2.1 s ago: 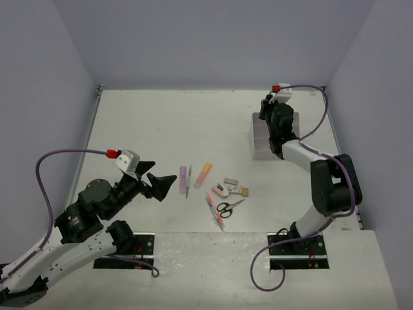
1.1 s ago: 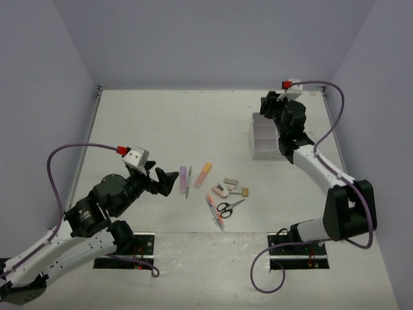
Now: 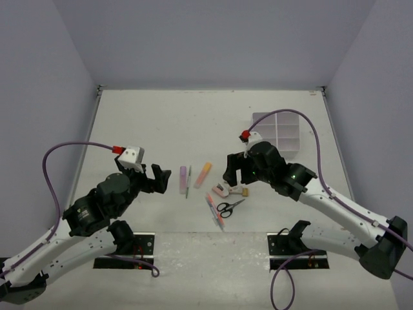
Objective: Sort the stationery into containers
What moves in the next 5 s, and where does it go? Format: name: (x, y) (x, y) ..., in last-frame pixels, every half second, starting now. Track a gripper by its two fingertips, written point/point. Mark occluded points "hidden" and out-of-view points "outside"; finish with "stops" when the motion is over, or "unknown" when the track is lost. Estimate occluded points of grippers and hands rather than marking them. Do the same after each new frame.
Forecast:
green and white pen: (188, 181) (188, 181) (188, 181) (188, 181) (188, 181) (188, 181) (189, 181) (186, 172) (173, 152) (148, 150) (138, 155)
robot's left gripper: (146, 165)/(170, 170) (155, 167)/(178, 174) (178, 172)/(192, 177) (189, 167)/(198, 169) (188, 171)/(195, 173) (186, 177)/(192, 179) (188, 180)/(192, 181) (190, 180)/(191, 180) (174, 149)/(175, 149) (150, 149)/(151, 150) (136, 154)/(137, 154)
robot's right gripper: (224, 176)/(242, 170) (226, 186)/(243, 181) (238, 185)/(255, 181) (243, 190)/(260, 185) (243, 189)/(261, 185) (243, 190)/(260, 185) (243, 190)/(260, 185) (242, 190)/(263, 184) (232, 198)/(245, 193) (216, 216)/(223, 213) (211, 217)/(217, 214)

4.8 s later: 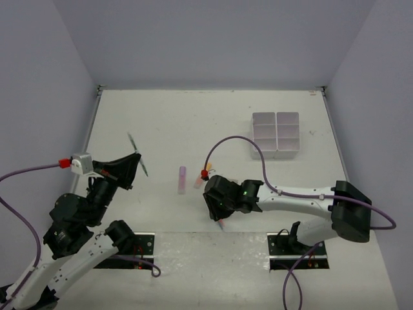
green and white pen: (137, 154) (140, 156) (144, 157) (146, 157) (146, 158) (146, 158) (146, 158) (146, 157) (144, 157) (142, 157) (137, 157)
robot's left gripper: (138, 153)/(138, 153) (140, 154)/(140, 154) (144, 156)/(144, 156) (146, 156)/(147, 156) (146, 156)/(147, 157) (147, 157)/(147, 157) (147, 157)/(147, 157) (147, 157)/(147, 157) (147, 157)/(147, 157) (142, 156)/(143, 156) (136, 155)/(137, 155)
robot's right gripper: (211, 216)/(217, 213) (212, 219)/(216, 216) (211, 221)/(215, 219) (212, 223)/(216, 220) (211, 224)/(215, 221) (210, 222)/(216, 219) (207, 217)/(211, 215) (210, 212)/(214, 208) (207, 216)/(211, 212) (216, 217)/(220, 202) (215, 225)/(209, 208)

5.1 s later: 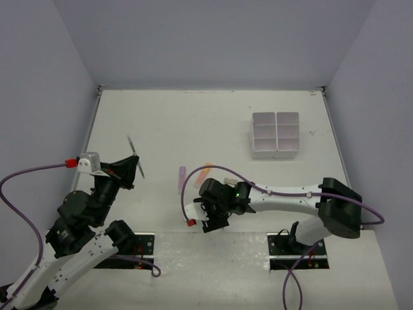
robot's right gripper: (213, 225)/(207, 209) (214, 226)/(206, 212) (211, 223)/(207, 215) (209, 221)/(206, 215) (200, 219)/(199, 213) (201, 211)/(199, 204) (208, 211)/(207, 204) (209, 213)/(207, 206) (206, 211)/(205, 205) (205, 211)/(204, 207) (204, 212)/(203, 212)

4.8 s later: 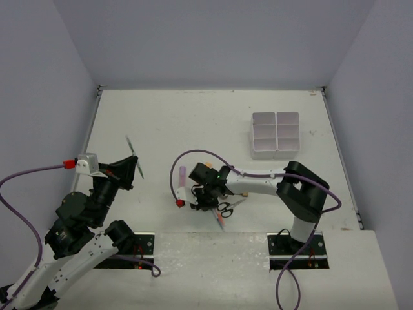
green and white pen: (135, 157) (135, 157) (151, 154) (172, 151) (182, 149) (187, 152) (188, 153) stops
robot's left gripper: (134, 156)/(135, 156) (134, 156)/(135, 156) (140, 154)/(141, 155) (173, 150)/(173, 151) (181, 147)/(181, 147) (188, 151)/(188, 151) (188, 152)/(188, 152) stops
robot's right gripper: (204, 209)/(204, 209) (201, 214)/(201, 214) (211, 183)/(212, 182) (213, 186)/(213, 186) (205, 185)/(205, 185) (200, 182)/(200, 182) (199, 183)/(200, 182) (198, 182)/(198, 182) (198, 181)/(198, 181) (198, 181)/(198, 181) (198, 177)/(198, 177)

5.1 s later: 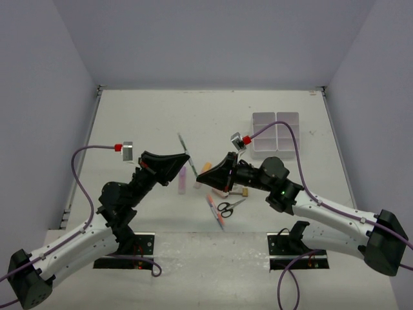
green and white pen: (188, 155) (189, 155) (191, 156) (193, 154) (194, 154) (195, 150) stops
robot's left gripper: (188, 154)/(188, 155) (189, 154)/(190, 154) (191, 155)/(191, 155) (193, 153)/(193, 154) (194, 155)/(194, 155) (199, 156)/(201, 161) (201, 160)/(201, 161) stops
robot's right gripper: (197, 177)/(198, 177) (198, 177)/(198, 176) (199, 176)/(199, 176) (199, 174)/(199, 174) (199, 174)/(199, 174) (200, 170)/(200, 169) (200, 170)/(200, 169) (200, 170)/(200, 169) (201, 169)/(201, 169) (198, 174)/(200, 167) (193, 173)/(194, 168)

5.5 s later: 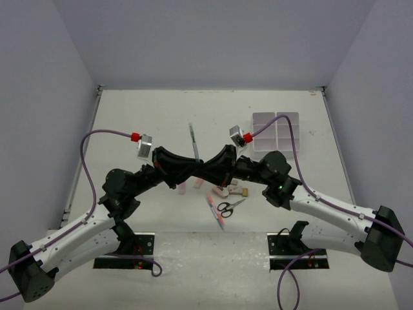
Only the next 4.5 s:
green and white pen: (195, 147) (196, 147) (196, 148) (196, 150) (195, 154) (194, 157) (191, 157) (187, 154) (189, 154) (197, 159)
robot's left gripper: (202, 162)/(203, 163) (203, 161)/(204, 165) (199, 146)/(206, 165) (198, 137)/(207, 154) (201, 144)/(202, 147) (203, 149)/(204, 151) (201, 152)/(202, 154) (198, 149)/(198, 150) (198, 152)/(199, 153) (210, 161)/(210, 162)
robot's right gripper: (192, 172)/(192, 170) (193, 172)/(194, 170) (193, 173)/(194, 171) (195, 176)/(195, 174) (194, 178)/(195, 177) (195, 179)/(195, 177) (195, 179)/(195, 178) (192, 172)/(192, 171) (191, 171)/(191, 170) (200, 179)/(200, 178)

